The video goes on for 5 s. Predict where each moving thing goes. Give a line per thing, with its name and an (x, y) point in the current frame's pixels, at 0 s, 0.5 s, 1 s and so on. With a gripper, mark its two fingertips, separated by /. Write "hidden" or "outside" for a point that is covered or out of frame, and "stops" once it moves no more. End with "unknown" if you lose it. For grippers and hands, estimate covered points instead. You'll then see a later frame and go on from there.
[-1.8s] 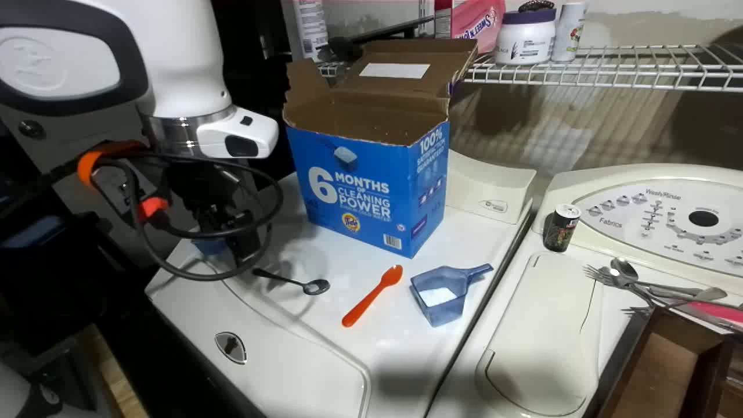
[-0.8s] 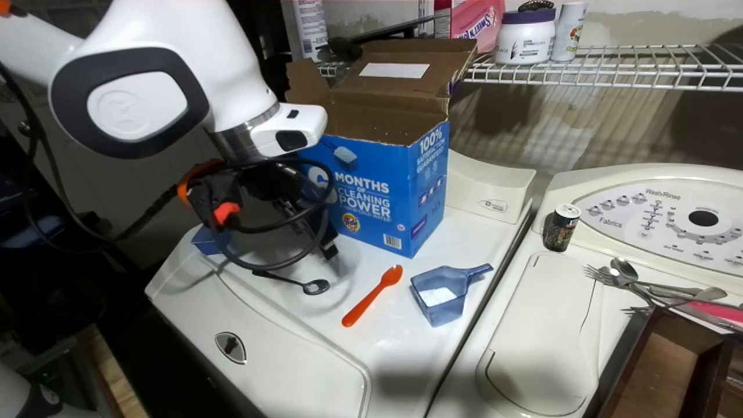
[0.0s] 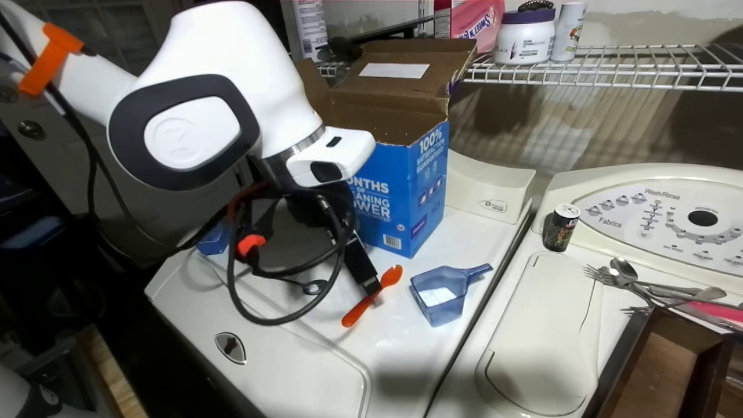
translucent blue detergent scoop: (443, 293) (443, 293) (443, 293) (443, 293) (443, 292) (448, 288) (456, 282) (459, 280) (462, 278) (459, 260) (431, 260)
gripper: (375, 290)/(357, 258) (430, 319)/(415, 273) (470, 337)/(453, 287) (469, 318)/(454, 273) (470, 315)/(459, 284) (462, 300)/(459, 292) (465, 302)/(461, 292) (470, 292)/(469, 290) (475, 277)/(473, 275) (470, 253)/(469, 252) (438, 251)/(437, 250)

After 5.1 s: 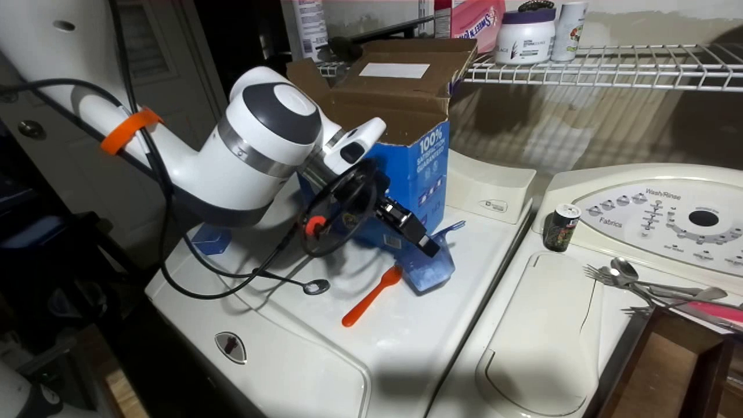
translucent blue detergent scoop: (427, 260) (423, 259) (419, 258) (417, 257) (423, 252) (422, 253) (416, 255) (412, 254) (411, 250) (408, 251) (405, 268)
gripper: (434, 251)/(433, 251) (420, 249)/(420, 249) (420, 251)/(419, 251) (418, 248)/(418, 248) (422, 239)/(422, 239) (421, 240)/(421, 240) (414, 245)/(414, 245) (410, 243)/(410, 243) (410, 232)/(410, 233) (405, 236)/(405, 237) (403, 255)/(403, 256)

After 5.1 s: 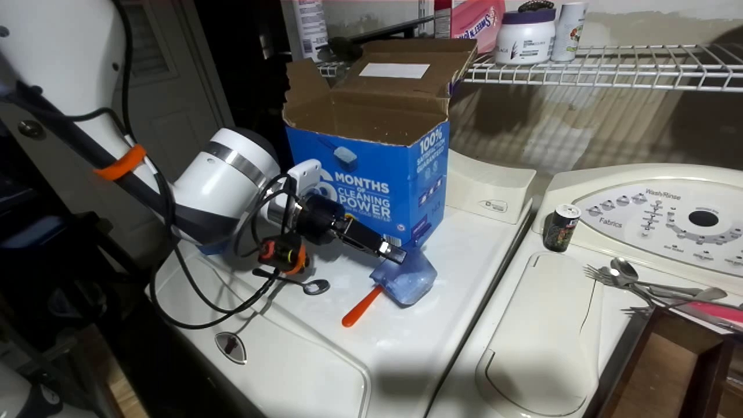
translucent blue detergent scoop: (405, 272) (404, 266) (406, 258) (409, 248) (408, 242) (407, 239) (406, 236) (406, 234) (404, 236) (403, 241) (403, 243)
gripper: (403, 257)/(404, 257) (402, 252)/(402, 253) (403, 244)/(403, 244) (404, 235)/(404, 236) (403, 229)/(403, 230) (401, 223)/(402, 224) (400, 221)/(400, 222) (399, 218)/(400, 219) (397, 221)/(397, 222) (395, 225)/(395, 226) (396, 229)/(396, 230)

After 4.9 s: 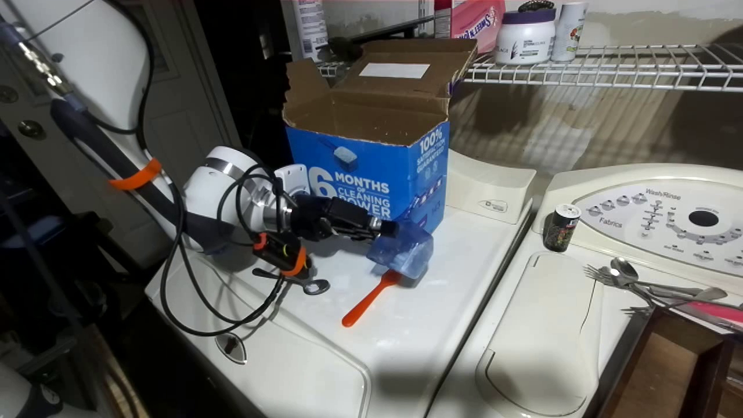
translucent blue detergent scoop: (403, 244) (404, 242) (405, 241) (404, 241) (404, 241) (403, 241) (402, 243) (401, 244) (401, 247) (402, 259) (407, 271)
gripper: (395, 228)/(396, 229) (397, 228)/(397, 229) (398, 226)/(399, 227) (398, 227)/(398, 228) (397, 227)/(397, 228) (395, 227)/(396, 229) (394, 226)/(395, 227) (394, 225)/(394, 226) (393, 230)/(394, 231) (396, 241)/(396, 242) (401, 251)/(402, 252)

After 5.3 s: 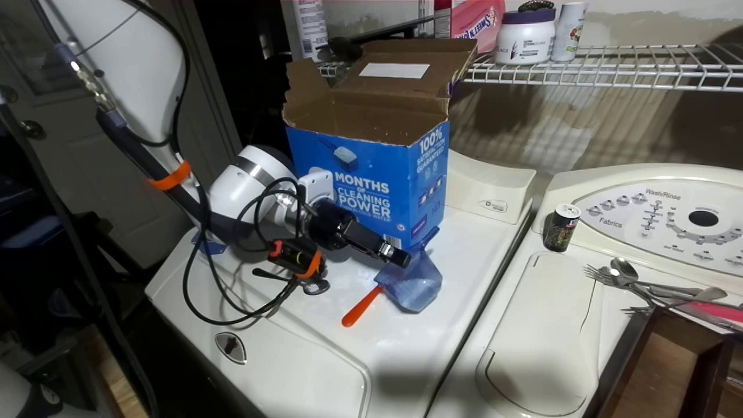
translucent blue detergent scoop: (410, 278) (417, 284) (423, 287) (429, 290) stops
gripper: (407, 259)/(407, 260) (416, 270)/(416, 270) (420, 276)/(420, 276) (428, 284)/(428, 282) (434, 292)/(435, 291) (428, 289)/(428, 288) (425, 298)/(429, 285) (426, 297)/(436, 262) (419, 284)/(421, 243) (390, 286)/(384, 248) (370, 301)/(358, 267)

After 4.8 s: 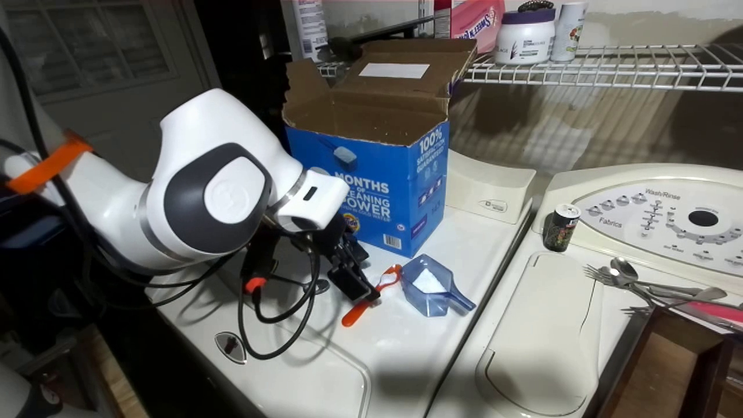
orange plastic spork: (373, 295) (373, 295) (373, 295) (373, 295) (373, 295) (373, 295) (373, 294) (373, 292) (374, 279) (376, 258) (379, 233)
gripper: (374, 296)/(364, 260) (375, 294)/(359, 262) (376, 293)/(360, 268) (384, 293)/(366, 269) (383, 297)/(369, 280) (388, 300)/(371, 280) (385, 292)/(380, 287) (385, 289)/(382, 286) (386, 282)/(382, 278) (382, 260)/(378, 257) (388, 238)/(384, 236)

